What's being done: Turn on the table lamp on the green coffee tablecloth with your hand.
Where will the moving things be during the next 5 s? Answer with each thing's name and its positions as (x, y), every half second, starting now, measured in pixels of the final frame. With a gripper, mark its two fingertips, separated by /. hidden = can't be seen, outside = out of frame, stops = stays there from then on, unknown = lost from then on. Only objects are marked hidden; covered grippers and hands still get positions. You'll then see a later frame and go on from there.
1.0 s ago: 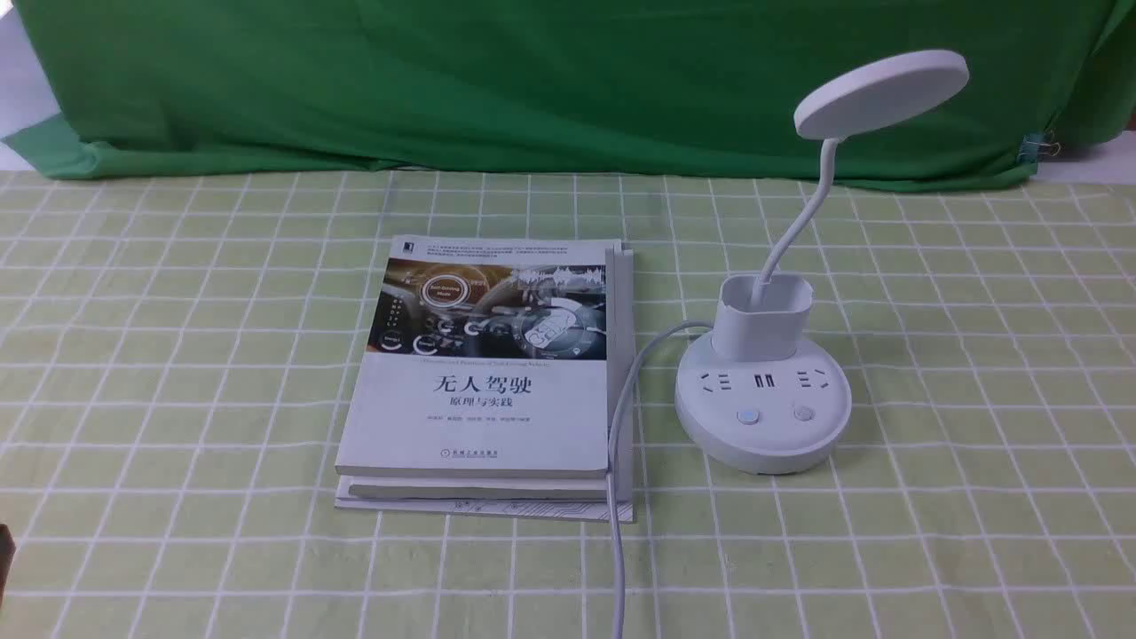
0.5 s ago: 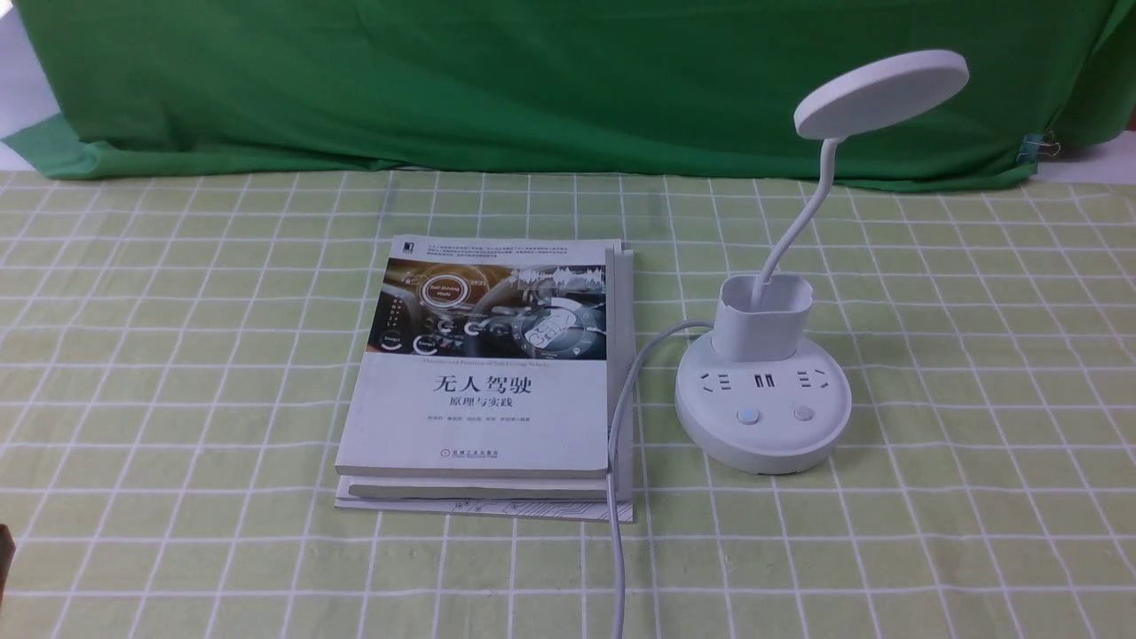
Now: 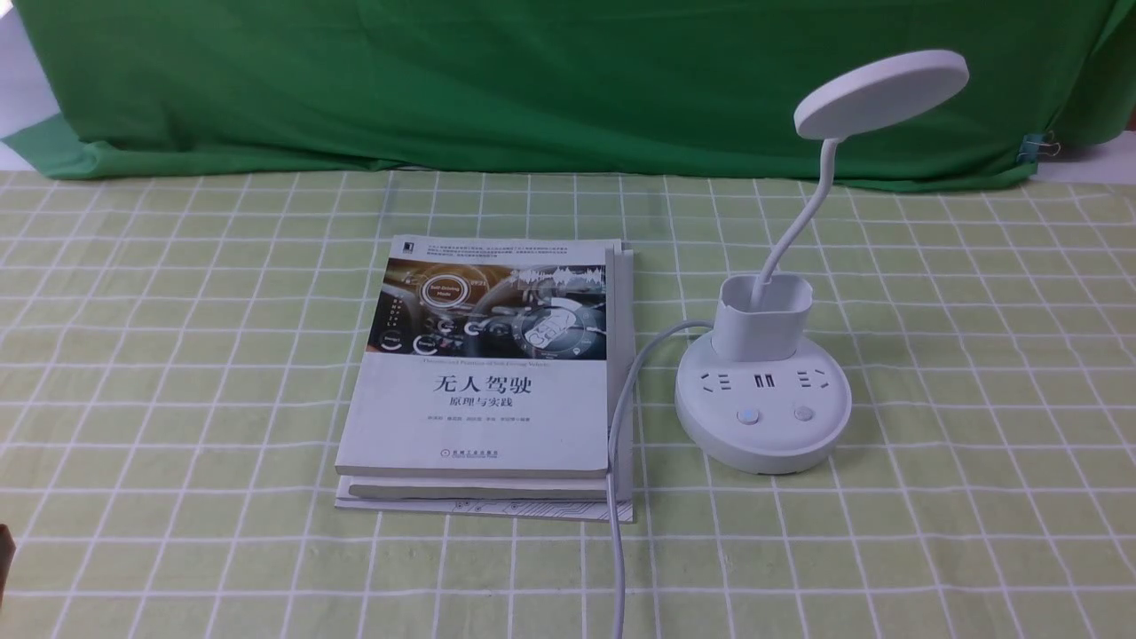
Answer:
robot's right gripper: outside outside outside outside (1050, 465)/(1056, 464) (822, 405)/(826, 404) (793, 398)/(797, 397) (803, 389)/(807, 388) (797, 412)/(801, 411) (822, 408)/(826, 407) (906, 518)/(911, 517)

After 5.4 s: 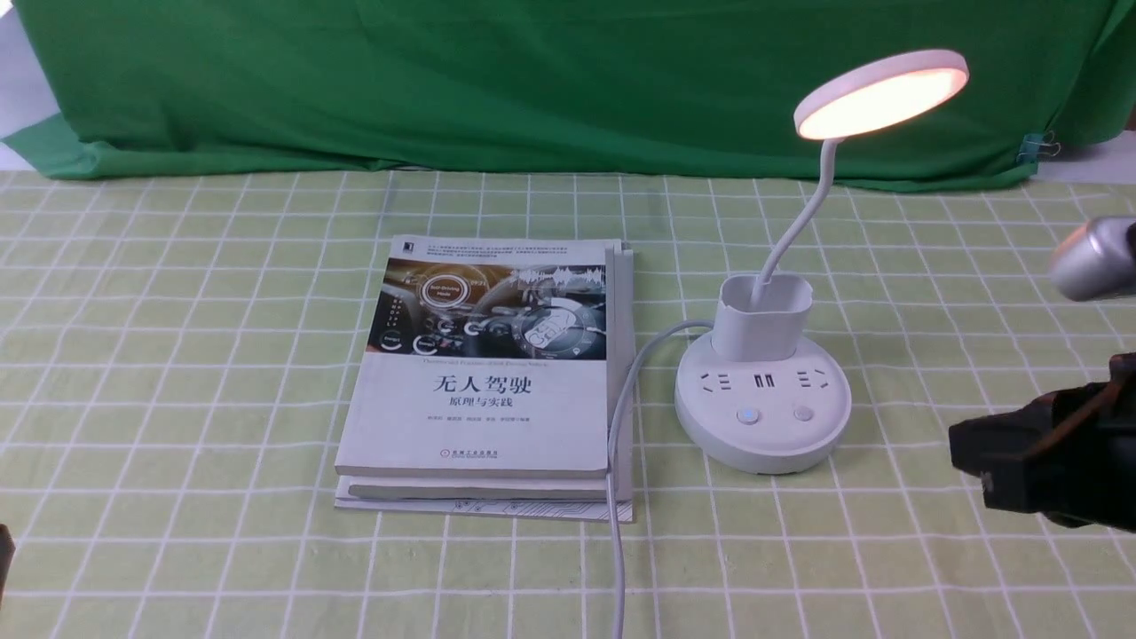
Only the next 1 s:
robot's right gripper: (961, 440)/(968, 439) outside outside

